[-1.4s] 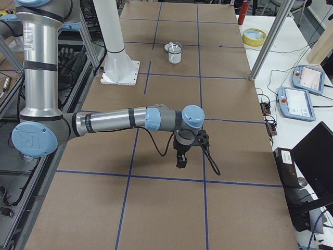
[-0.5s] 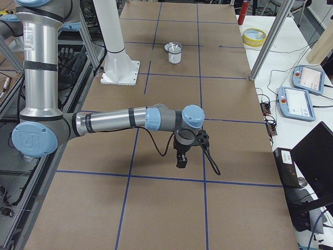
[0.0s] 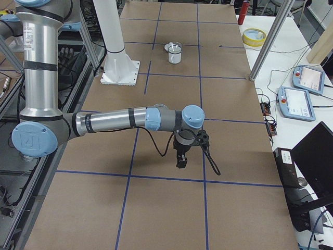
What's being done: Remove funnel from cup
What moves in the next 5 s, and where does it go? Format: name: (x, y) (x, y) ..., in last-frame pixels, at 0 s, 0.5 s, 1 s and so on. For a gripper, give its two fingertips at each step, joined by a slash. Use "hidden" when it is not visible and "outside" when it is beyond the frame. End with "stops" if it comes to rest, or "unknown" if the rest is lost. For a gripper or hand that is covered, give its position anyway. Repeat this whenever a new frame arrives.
clear glass funnel: (175, 48) (175, 48) (175, 48) (175, 48) (175, 48) (175, 48) (175, 48) (176, 47) (180, 41) (189, 40) (206, 46)
robot's left gripper: outside outside (199, 3)/(195, 7) (192, 19)/(190, 24) (183, 35)/(183, 41) (178, 48)/(178, 54) (176, 52)/(176, 57) (175, 53)/(175, 53) (175, 42)/(175, 43) (190, 39)/(190, 40) (211, 44)/(211, 44)

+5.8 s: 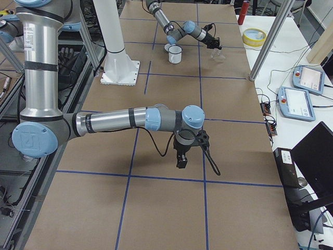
robot's left gripper: (220, 51)/(220, 50) (218, 51)/(222, 49) (211, 46)/(217, 44) (195, 32)/(197, 35) (183, 25)/(182, 31) (176, 35)/(175, 41) (173, 40)/(171, 46) (169, 43)/(168, 49) stops

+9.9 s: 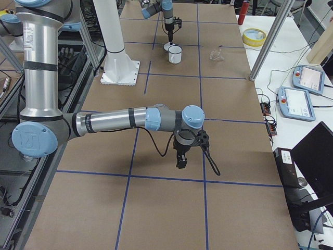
white lid with knob: (170, 47) (170, 45) (170, 43) (172, 34) (173, 38) (174, 43) (175, 47) stops
robot's left gripper: (171, 42)/(171, 47) (171, 44)/(170, 47) (171, 40)/(171, 42) (173, 31)/(173, 33) (177, 39)/(177, 41) (178, 42)/(178, 44) (176, 45)/(176, 47) (176, 45)/(176, 47) (176, 46)/(176, 48) (176, 43)/(176, 48) (187, 28)/(186, 34)

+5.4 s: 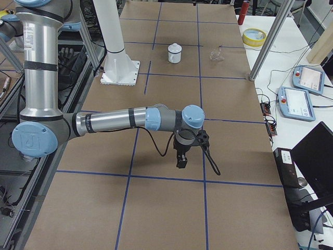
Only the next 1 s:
robot's left gripper: (196, 4)/(193, 9) outside outside

